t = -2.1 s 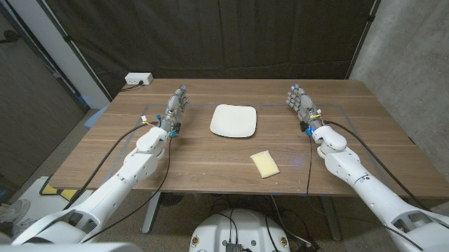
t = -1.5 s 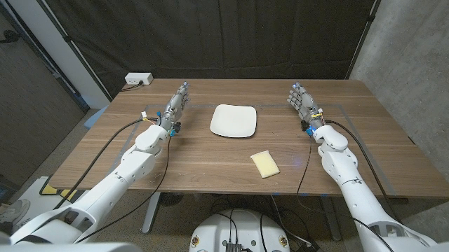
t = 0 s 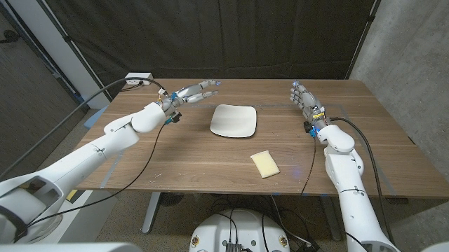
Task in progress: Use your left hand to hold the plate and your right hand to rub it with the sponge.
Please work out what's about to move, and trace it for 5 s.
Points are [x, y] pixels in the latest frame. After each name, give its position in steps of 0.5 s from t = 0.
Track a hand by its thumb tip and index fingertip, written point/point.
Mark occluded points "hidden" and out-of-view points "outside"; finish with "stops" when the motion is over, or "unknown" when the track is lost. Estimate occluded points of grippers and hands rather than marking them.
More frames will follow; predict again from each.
left hand: [217, 92]/[220, 83] [220, 100]/[224, 92] [221, 107]/[224, 102] [220, 111]/[223, 108] [220, 115]/[223, 113] [220, 116]/[222, 115] [219, 117]/[222, 116] [218, 117]/[222, 118] [218, 117]/[222, 118] [217, 116]/[221, 115] [215, 113]/[219, 109]
right hand: [293, 85]/[295, 81] [290, 88]/[291, 80] [281, 92]/[280, 88] [271, 99]/[277, 97] [263, 110]/[272, 108] [259, 122]/[272, 117] [255, 133]/[273, 125] [255, 142]/[274, 132] stops

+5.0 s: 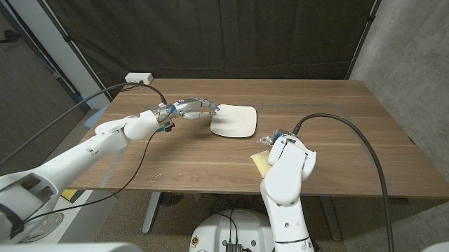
left hand: [215, 113]/[219, 109] [213, 107]/[217, 102] [210, 100]/[215, 94] [210, 102]/[215, 98] [213, 111]/[216, 108] [214, 115]/[217, 114] stops
right hand: [256, 142]/[274, 133] [255, 135]/[274, 128] [254, 129]/[273, 123] [256, 131]/[277, 129] [260, 138]/[284, 143] [259, 149]/[282, 152] [258, 155]/[280, 156] [256, 160]/[279, 160] [255, 165]/[278, 164] stops

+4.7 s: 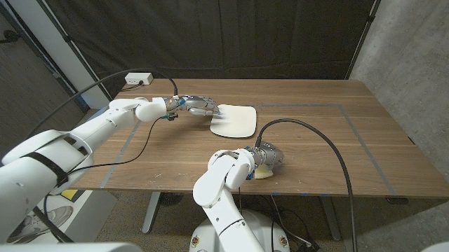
yellow sponge: [262, 165] [262, 162] hidden hidden hidden [259, 113] [253, 114] [248, 118] hidden hidden hidden
left hand: [217, 113]/[220, 113] [217, 114]/[220, 114] [215, 118]/[219, 117] [213, 122]/[218, 119] stops
right hand: [255, 166]/[276, 164] [255, 163]/[276, 161] [258, 147]/[278, 145] [260, 131]/[279, 128] [257, 120]/[277, 116] [251, 115]/[270, 109] [245, 116]/[263, 109] [241, 120]/[258, 113] [236, 123]/[252, 118] [232, 126]/[248, 122] [233, 129]/[250, 124]

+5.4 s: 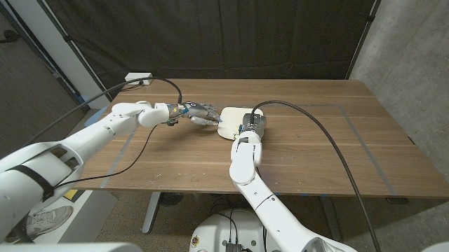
white square plate: [241, 124] [250, 125] stops
left hand: [217, 124]/[222, 121] [217, 122]/[221, 122] [217, 122]/[222, 119] [221, 122]/[228, 117] [226, 126]/[233, 121] [228, 129]/[234, 124] [228, 129]/[234, 124] [227, 130]/[233, 125] [227, 130]/[233, 125] [227, 129]/[233, 124] [228, 127]/[234, 121]
right hand: [241, 130]/[257, 126] [253, 130]/[270, 127] [255, 128]/[272, 125] [252, 127]/[269, 123] [251, 127]/[267, 122] [251, 126]/[267, 122] [247, 123]/[263, 118] [241, 118]/[256, 113] [245, 122]/[261, 117] [250, 125]/[266, 120] [257, 127]/[275, 122]

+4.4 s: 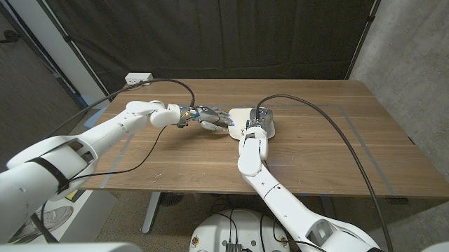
yellow sponge: hidden hidden hidden [279, 123] [287, 119] [294, 120] [300, 122] [302, 125] hidden hidden hidden
left hand: [227, 130]/[233, 125] [228, 127]/[234, 121] [229, 125]/[235, 118] [225, 107]/[233, 97] [217, 92]/[223, 81] [202, 87]/[208, 77] [190, 84]/[195, 75] [184, 85]/[190, 77] [180, 85]/[188, 77] [178, 84]/[185, 76] [176, 85]/[183, 77]
right hand: [248, 125]/[265, 120] [256, 126]/[273, 122] [263, 128]/[281, 124] [272, 124]/[292, 120] [279, 120]/[300, 116] [286, 121]/[307, 118] [291, 122]/[313, 120] [290, 121]/[314, 120] [287, 109]/[305, 108] [278, 96]/[288, 94] [272, 89]/[275, 87]

